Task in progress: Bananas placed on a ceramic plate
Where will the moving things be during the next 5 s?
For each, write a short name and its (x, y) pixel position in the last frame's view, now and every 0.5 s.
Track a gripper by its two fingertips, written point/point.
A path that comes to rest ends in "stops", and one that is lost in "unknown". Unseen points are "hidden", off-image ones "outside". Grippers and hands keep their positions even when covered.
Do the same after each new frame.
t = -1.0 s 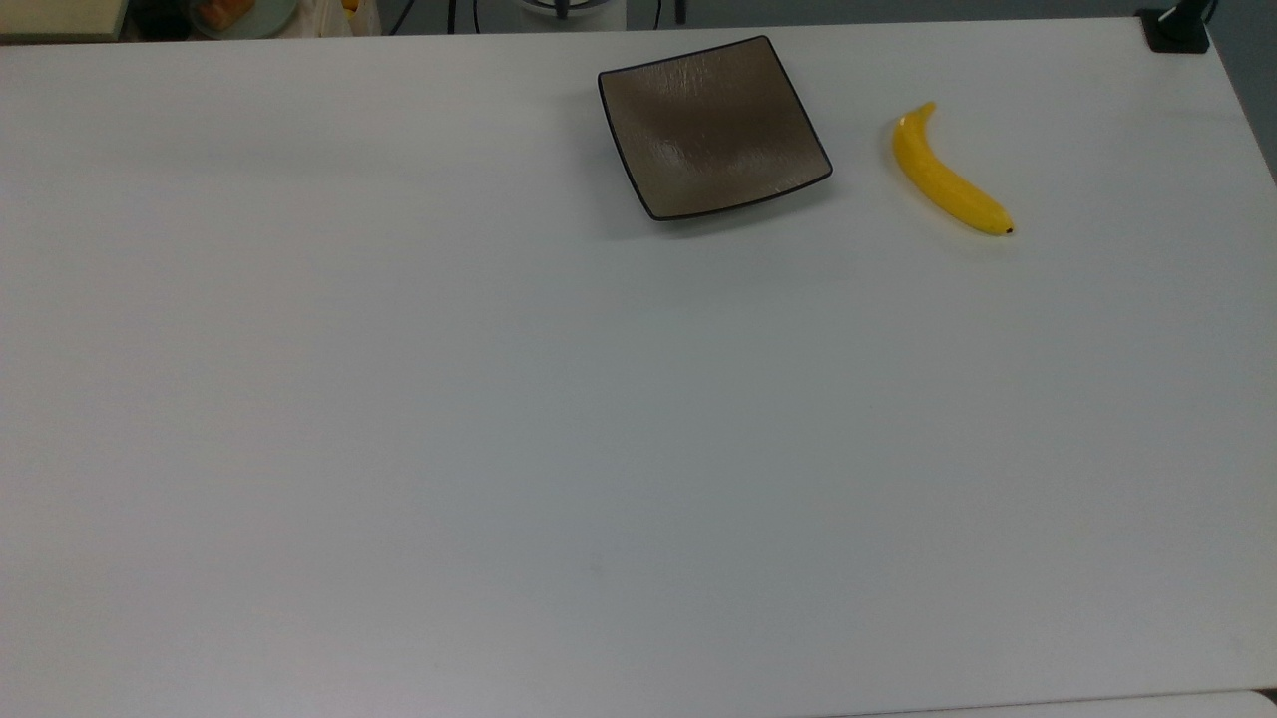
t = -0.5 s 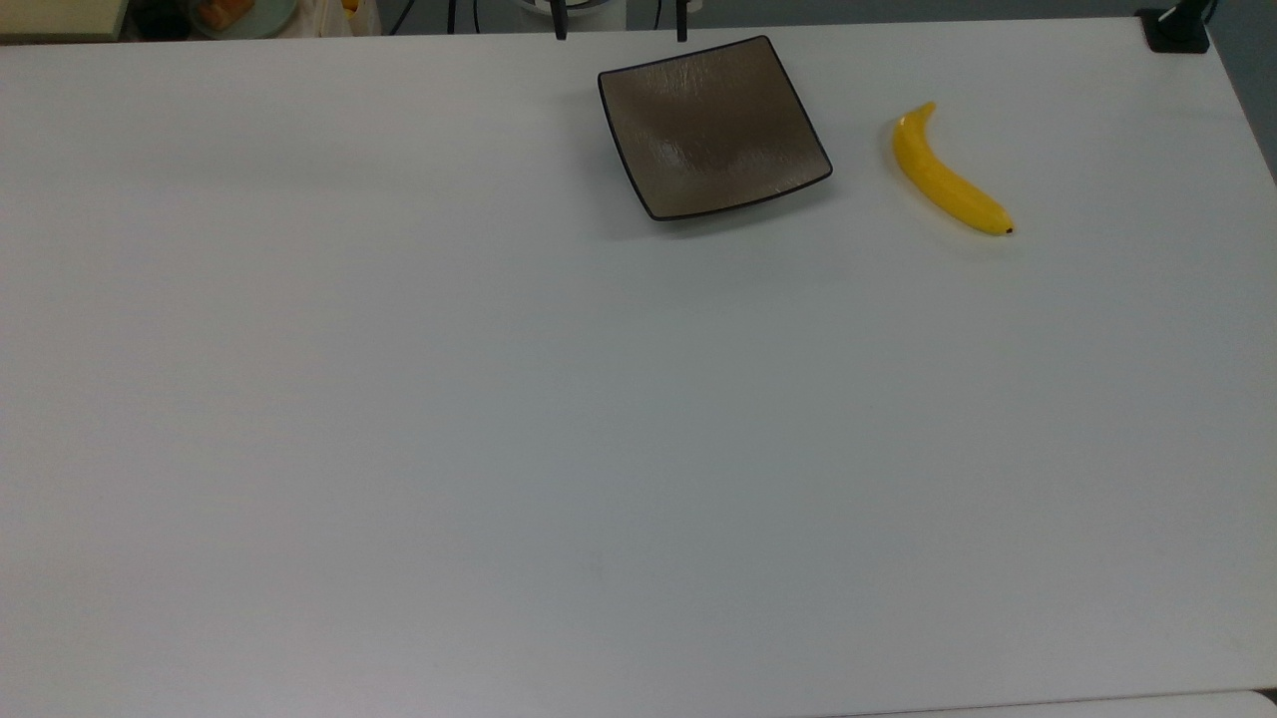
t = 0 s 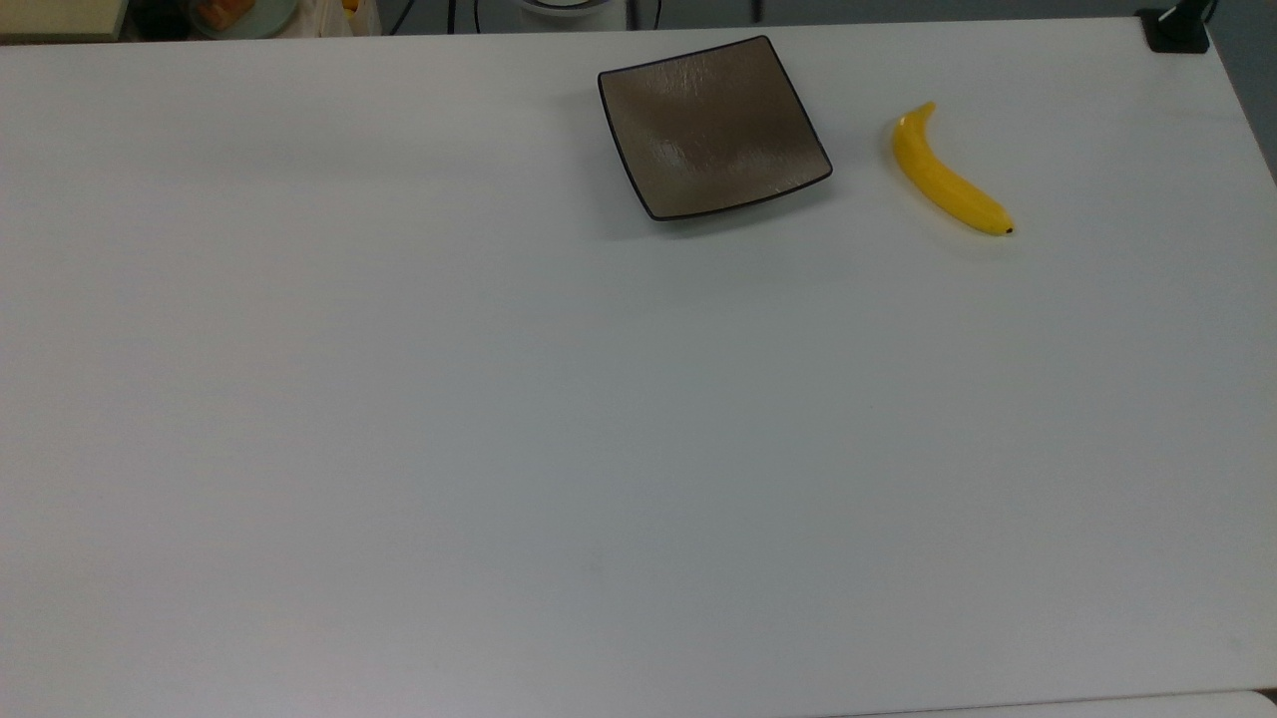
yellow banana: (944, 177) (944, 177) (944, 177) (944, 177) (944, 177) (944, 177) (944, 177) (948, 177) (957, 172) (971, 99) (950, 8)
gripper: (646, 10)/(757, 1) outside outside (940, 89)/(1017, 67) (930, 140)/(1002, 118) (911, 163)/(975, 143) (907, 173)/(952, 159) (919, 175)/(942, 168) (924, 172)/(947, 165) (938, 103)/(965, 96) outside

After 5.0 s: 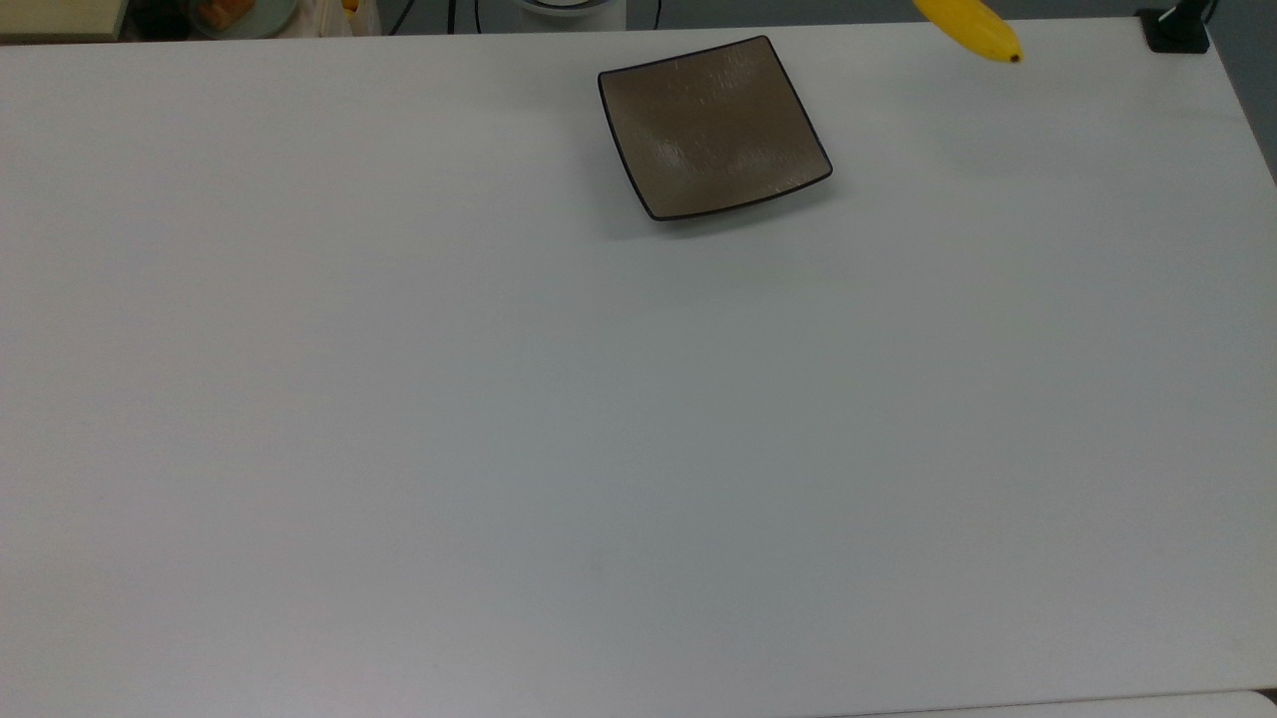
yellow banana: (948, 2) (855, 2) (758, 24) (726, 54) (713, 110) (706, 126) (704, 126) (692, 126) (693, 126) (716, 130) (716, 130)
gripper: outside outside outside (695, 37)/(726, 39) (689, 100)/(718, 104) (684, 115)/(712, 120) (683, 115)/(710, 121) (677, 117)/(711, 124) (655, 108)/(731, 124) (654, 96)/(739, 113) (618, 20)/(721, 40)

